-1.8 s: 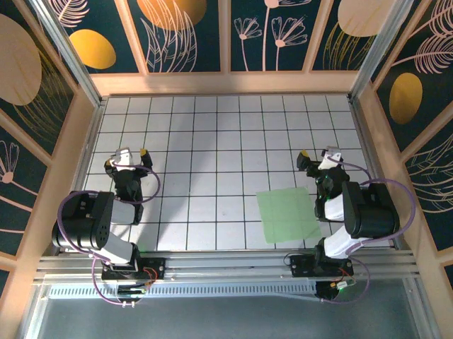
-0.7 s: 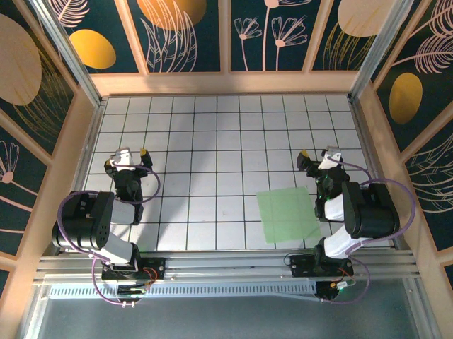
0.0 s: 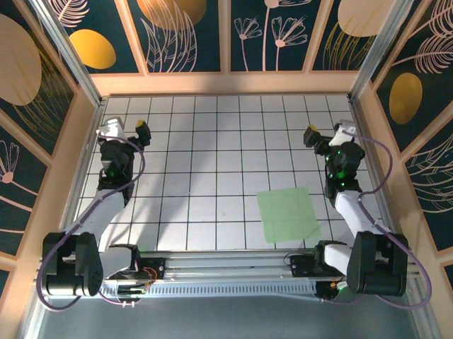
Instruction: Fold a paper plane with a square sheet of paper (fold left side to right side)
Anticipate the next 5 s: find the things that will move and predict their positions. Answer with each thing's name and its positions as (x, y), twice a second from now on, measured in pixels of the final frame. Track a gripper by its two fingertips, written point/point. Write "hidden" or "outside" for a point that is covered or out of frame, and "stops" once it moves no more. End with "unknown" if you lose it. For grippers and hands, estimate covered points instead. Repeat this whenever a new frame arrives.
green paper sheet: (288, 215) (288, 215) (288, 215) (282, 212) (258, 200) (243, 196) (243, 196) (243, 196) (241, 197) (238, 198) (235, 199)
robot's left gripper: (113, 129)/(139, 122) (161, 161)/(175, 152) (183, 169)/(197, 161) (176, 169)/(191, 159) (172, 169)/(187, 159) (173, 171)/(186, 161) (197, 184)/(204, 179) (220, 193)/(224, 191) stops
robot's right gripper: (312, 127)/(337, 130) (280, 155)/(295, 162) (261, 199)/(277, 206) (253, 203)/(269, 209) (226, 187)/(241, 195) (213, 182)/(228, 191) (238, 168)/(257, 174) (242, 175)/(264, 177) (240, 179)/(262, 179) (238, 188)/(255, 187) (240, 190)/(247, 190)

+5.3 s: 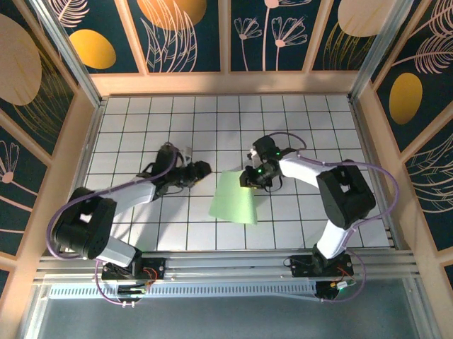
green paper sheet: (235, 198) (245, 172) (238, 155) (235, 153) (231, 150) (228, 188) (224, 195) (224, 194) (229, 192) stops
robot's left gripper: (205, 176)/(212, 171) (195, 151)/(200, 149) (203, 140)/(205, 145) (216, 141)/(216, 146) (216, 147)/(216, 147) (213, 182)/(213, 182) (209, 189)/(209, 189) (209, 188)/(215, 185) (220, 181)/(227, 177) (226, 184)/(232, 181) (228, 183)/(229, 183)
robot's right gripper: (242, 186)/(247, 187) (240, 159)/(243, 159) (238, 144)/(237, 143) (234, 139)/(233, 138) (244, 133)/(248, 131) (253, 163)/(265, 166) (244, 184)/(245, 184) (245, 188)/(245, 188) (243, 187)/(243, 187) (241, 187)/(242, 187) (242, 183)/(243, 184)

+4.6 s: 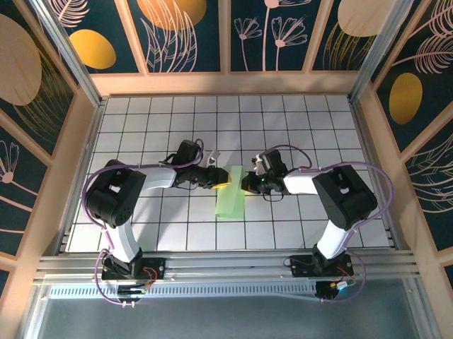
robot's left gripper: (227, 183)/(231, 181) (229, 183)/(229, 183) (228, 183)/(228, 183) (228, 184)/(229, 183) (216, 176)/(225, 173) (219, 187)/(228, 184) stops
robot's right gripper: (242, 187)/(242, 187) (242, 181)/(245, 182) (238, 183)/(244, 188) (236, 188)/(236, 189) (239, 189)/(239, 189) (239, 192)/(239, 192) (239, 191)/(244, 193) (253, 180)/(259, 183) stops

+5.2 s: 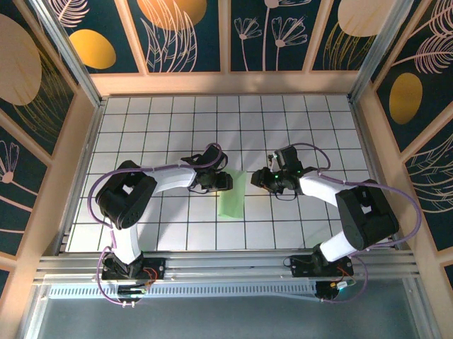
robot's right gripper: (252, 182)/(258, 185) (251, 183)/(257, 186) (250, 183)/(256, 186) (247, 185)/(254, 187) (250, 181)/(256, 184) (250, 181)/(257, 184) (250, 181)/(256, 184) (250, 183)/(257, 186) (246, 182)/(251, 185) (238, 193)/(238, 193) (239, 195)/(239, 195)

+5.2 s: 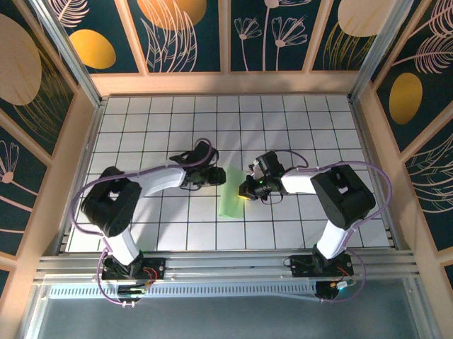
robot's left gripper: (211, 181)/(222, 180) (228, 186)/(229, 186) (223, 192)/(223, 191) (217, 186)/(217, 186) (226, 189)/(226, 189) (225, 192)/(225, 192) (225, 192)/(225, 192) (225, 192)/(225, 192) (225, 193)/(225, 193) (220, 204)/(220, 204) (224, 189)/(224, 189)
robot's right gripper: (239, 195)/(239, 195) (239, 195)/(240, 195) (239, 195)/(240, 196) (239, 195)/(240, 195) (239, 196)/(239, 196) (239, 195)/(239, 195) (234, 185)/(234, 186) (226, 180)/(226, 180) stops

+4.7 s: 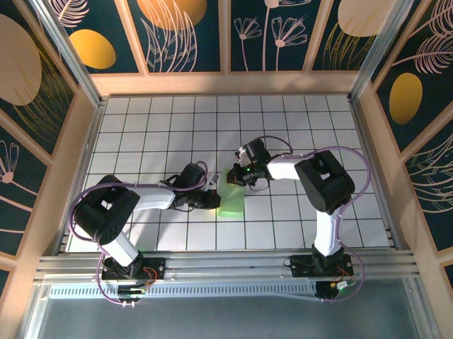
robot's left gripper: (220, 203)/(220, 203) (226, 192)/(226, 192) (226, 201)/(226, 201) (226, 203)/(226, 203) (223, 211)/(223, 211) (221, 214)/(221, 214) (216, 219)/(216, 219) (223, 200)/(223, 200) (226, 207)/(226, 207) stops
robot's right gripper: (228, 182)/(228, 182) (228, 182)/(228, 182) (228, 182)/(228, 182) (228, 182)/(228, 182) (228, 182)/(228, 182) (228, 182)/(228, 182) (228, 182)/(228, 182) (227, 182)/(228, 182) (227, 182)/(228, 182) (236, 178)/(237, 178) (235, 207)/(235, 207)

